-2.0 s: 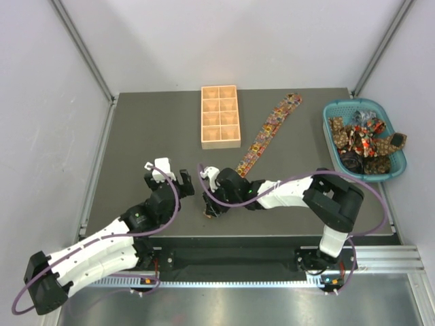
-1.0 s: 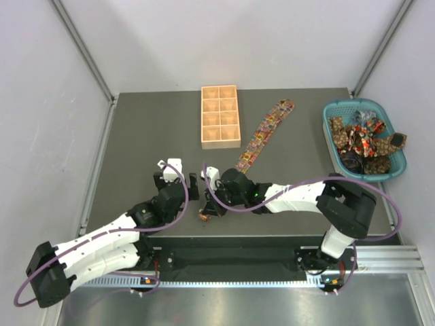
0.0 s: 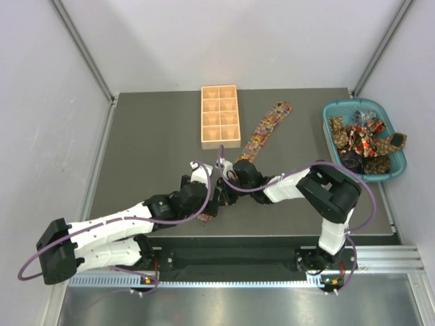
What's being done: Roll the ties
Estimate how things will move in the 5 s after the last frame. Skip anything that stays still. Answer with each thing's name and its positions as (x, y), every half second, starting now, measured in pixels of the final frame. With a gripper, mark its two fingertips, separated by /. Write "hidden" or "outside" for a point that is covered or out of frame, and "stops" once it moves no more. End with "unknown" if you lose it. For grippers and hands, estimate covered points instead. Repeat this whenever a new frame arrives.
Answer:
robot's left gripper: (197, 195)/(218, 202) (199, 204)/(217, 213) (201, 208)/(215, 215) (207, 209)/(214, 212) (208, 208)/(214, 210) (213, 206)/(218, 208) (210, 203)/(222, 208) (207, 206)/(218, 210) (203, 208)/(216, 212) (202, 207)/(215, 212) (199, 205)/(217, 212)
robot's right gripper: (210, 205)/(210, 205) (211, 206)/(211, 206) (211, 205)/(211, 205) (210, 205)/(210, 205) (211, 202)/(214, 201) (216, 197)/(222, 195) (219, 197)/(224, 196) (217, 197)/(218, 197) stops

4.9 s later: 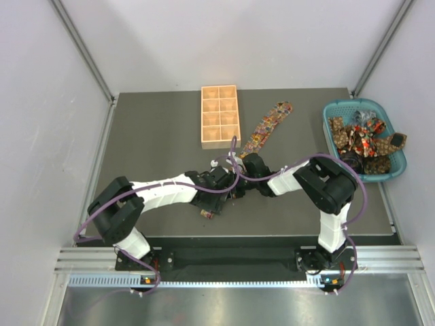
robot's left gripper: (200, 205)/(216, 212) (202, 206)/(215, 212) (203, 206)/(215, 212) (202, 205)/(219, 213) (209, 200)/(226, 210) (207, 199)/(224, 209) (204, 205)/(219, 213) (206, 206)/(216, 210) (210, 205)/(217, 208) (213, 202)/(219, 205) (215, 200)/(222, 203)
robot's right gripper: (216, 199)/(217, 199) (216, 200)/(217, 200) (216, 200)/(217, 200) (216, 199)/(217, 199) (213, 203)/(214, 203) (213, 203)/(214, 203) (214, 202)/(215, 201) (215, 201)/(216, 201) (219, 192)/(222, 192) (237, 190)/(240, 189) (226, 228)/(228, 226)

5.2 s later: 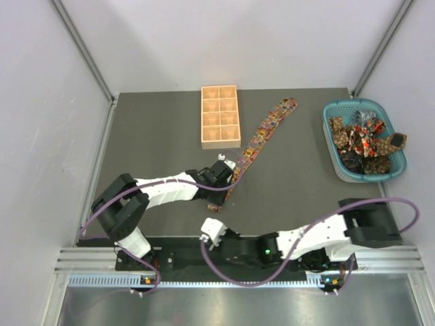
robot's right gripper: (212, 234)/(213, 232) (206, 213)/(208, 210) (213, 205)/(215, 202) (216, 205)/(217, 203) (216, 205)/(217, 203) (215, 205)/(216, 202) (208, 216)/(212, 204) (211, 210)/(215, 199) (212, 206)/(215, 198) (216, 200)/(216, 200) (216, 200)/(216, 200)

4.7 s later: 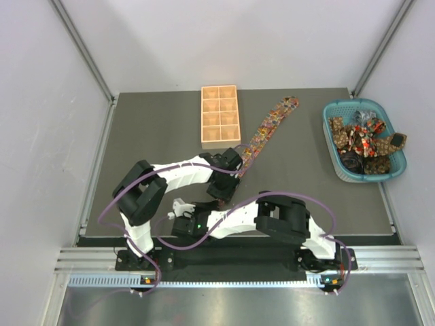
robot's left gripper: (218, 199)/(228, 204) (206, 186)/(224, 191) (188, 173)/(205, 168) (179, 180)/(191, 170) (186, 186)/(201, 180) (199, 190)/(217, 193) (208, 186)/(224, 196) (217, 185)/(230, 196) (219, 188)/(227, 194) (219, 189)/(227, 195) (217, 180)/(232, 190)
robot's right gripper: (216, 201)/(216, 200) (216, 201)/(216, 200) (215, 200)/(215, 200) (216, 194)/(216, 194) (217, 191)/(218, 191) (217, 189)/(217, 189) (219, 189)/(219, 189) (220, 189)/(220, 188) (220, 187)/(220, 187) (224, 185)/(224, 185) (225, 184)/(226, 184)

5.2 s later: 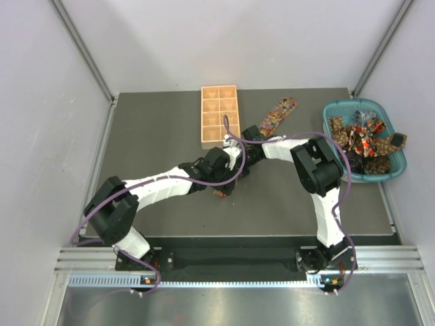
robot's left gripper: (218, 179)/(233, 188) (218, 186)/(227, 192) (220, 188)/(226, 192) (219, 189)/(226, 193) (219, 178)/(233, 187) (220, 184)/(231, 191) (224, 186)/(229, 189) (224, 186)/(229, 190) (220, 183)/(231, 191) (225, 183)/(233, 189) (225, 184)/(230, 188)

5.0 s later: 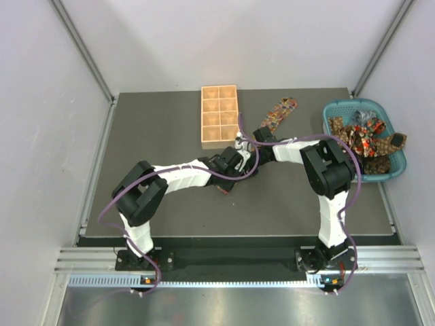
robot's left gripper: (225, 184)/(230, 188) (225, 184)/(230, 188) (226, 184)/(231, 188) (226, 184)/(231, 188) (226, 185)/(231, 188) (226, 185)/(230, 188) (226, 185)/(230, 188) (226, 185)/(231, 188) (224, 183)/(236, 191) (192, 157)/(212, 157) (173, 168)/(189, 159)
robot's right gripper: (232, 181)/(234, 181) (245, 162)/(250, 162) (265, 176)/(271, 175) (237, 200)/(244, 194) (213, 203)/(219, 193) (218, 194)/(222, 184) (222, 189)/(225, 180) (225, 184)/(226, 182) (226, 185)/(226, 184) (225, 185)/(226, 184) (221, 184)/(222, 182)

